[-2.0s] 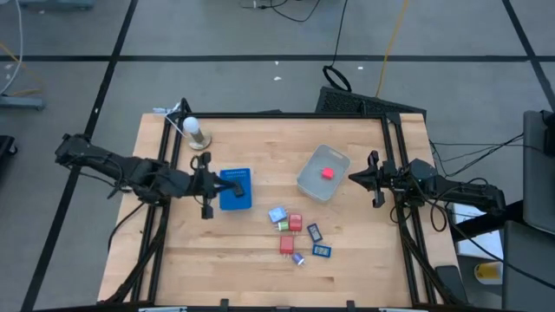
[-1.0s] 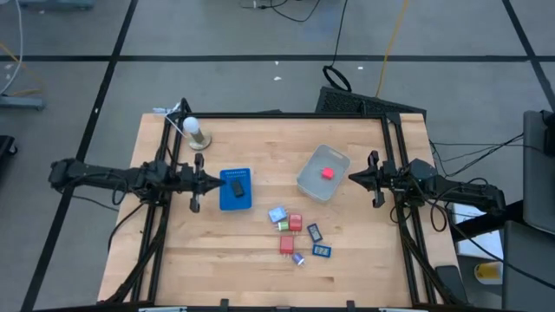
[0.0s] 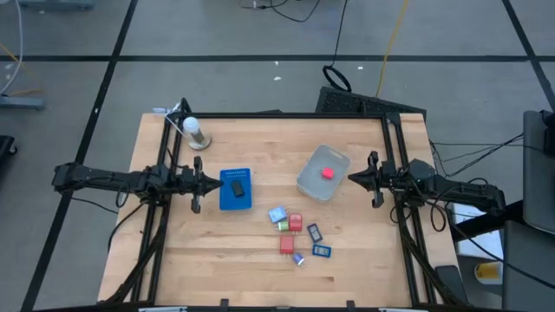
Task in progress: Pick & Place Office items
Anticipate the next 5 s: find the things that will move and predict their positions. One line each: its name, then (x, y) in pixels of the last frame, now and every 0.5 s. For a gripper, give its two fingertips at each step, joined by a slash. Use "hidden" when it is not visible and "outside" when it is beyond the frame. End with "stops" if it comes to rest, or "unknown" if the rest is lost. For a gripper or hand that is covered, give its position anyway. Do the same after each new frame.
robot's right gripper: (348, 179)/(348, 179) (348, 177)/(348, 177) (346, 174)/(346, 174) (333, 182)/(333, 180) (318, 203)/(317, 187) (304, 220)/(302, 202) (298, 223)/(297, 206) (295, 227)/(294, 211) stops

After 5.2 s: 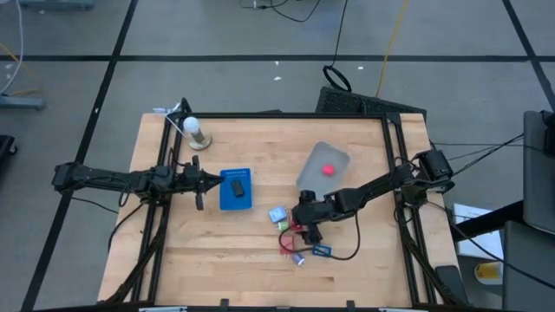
red wall charger: (295, 223) (295, 223) (294, 223) hidden hidden hidden hidden (313, 215) (334, 204) (354, 192) (345, 185)
small pink charger: (328, 170) (317, 189) (320, 185) (324, 177) stops
robot's right gripper: (296, 232)/(295, 212) (296, 232)/(294, 213) (293, 229)/(292, 209) (293, 230)/(290, 211) (293, 232)/(289, 214) (291, 231)/(288, 216) (294, 230)/(291, 215) (320, 218)/(315, 200) (346, 203)/(343, 186) (352, 202)/(349, 186) (347, 193)/(346, 178)

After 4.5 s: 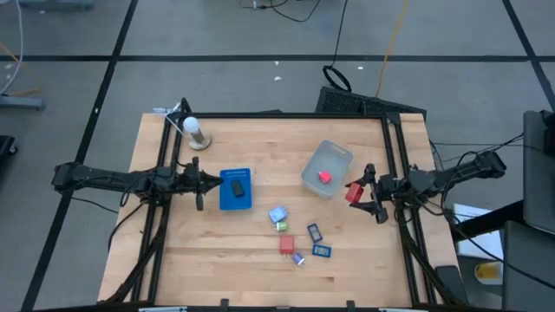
red wall charger: (354, 192) (345, 185) (336, 177) (332, 171) (330, 166) (330, 169) (330, 172) (330, 174) (331, 173) hidden (338, 161)
robot's right gripper: (352, 202)/(349, 186) (347, 193)/(346, 178) (330, 181)/(333, 168) (323, 172)/(329, 159) (324, 170)/(330, 159) (323, 173)/(329, 161) (323, 176)/(329, 162) (323, 178)/(328, 162) (324, 176)/(329, 159) (321, 171)/(327, 153) (336, 166)/(336, 163)

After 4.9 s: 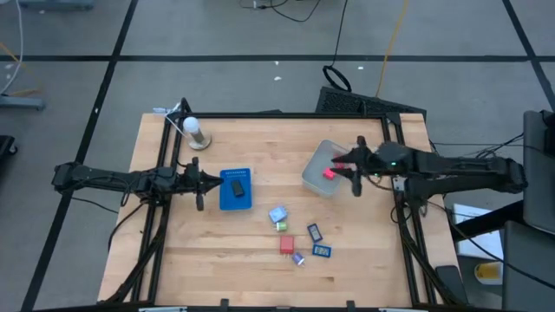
robot's right gripper: (332, 167)/(333, 160) (347, 168)/(347, 167) (354, 172)/(354, 172) (356, 176)/(356, 175) (351, 178)/(351, 178) (350, 179)/(350, 179) (349, 180)/(349, 180) (346, 185)/(346, 185) (322, 200)/(322, 200) (313, 224)/(313, 222) (303, 236)/(302, 232)

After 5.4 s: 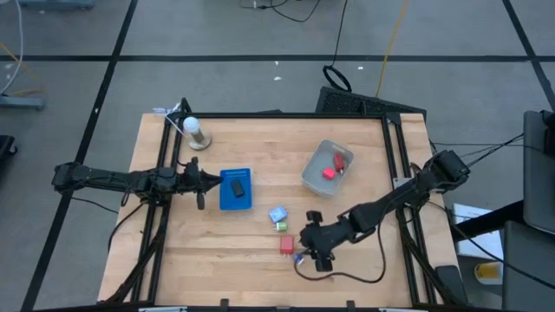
small purple charger: (298, 259) (298, 259) hidden hidden hidden hidden hidden hidden (332, 194) (344, 192) (342, 185)
robot's right gripper: (302, 253)/(300, 242) (308, 260)/(308, 247) (294, 256)/(296, 246) (295, 259)/(299, 248) (296, 263)/(300, 249) (298, 262)/(301, 249) (299, 262)/(300, 254) (299, 250)/(297, 242) (332, 199)/(331, 191) (345, 197)/(343, 189) (344, 190)/(343, 183)

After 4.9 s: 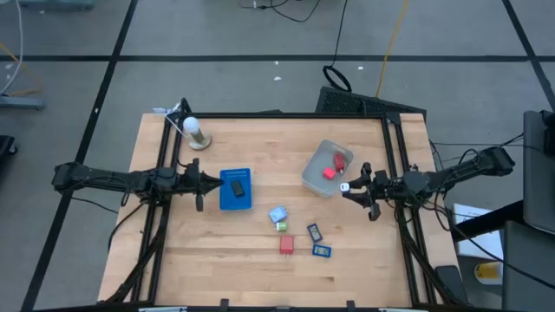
small purple charger: (345, 187) (330, 174) (332, 167) (330, 168) hidden hidden (318, 184) stops
robot's right gripper: (345, 192)/(343, 185) (329, 178)/(331, 171) (328, 166)/(332, 161) (328, 169)/(332, 164) (327, 172)/(332, 166) (324, 176)/(329, 169) (336, 173)/(337, 160) (354, 172)/(355, 162) (355, 171)/(355, 169) (352, 168)/(352, 168) (345, 173)/(345, 173)

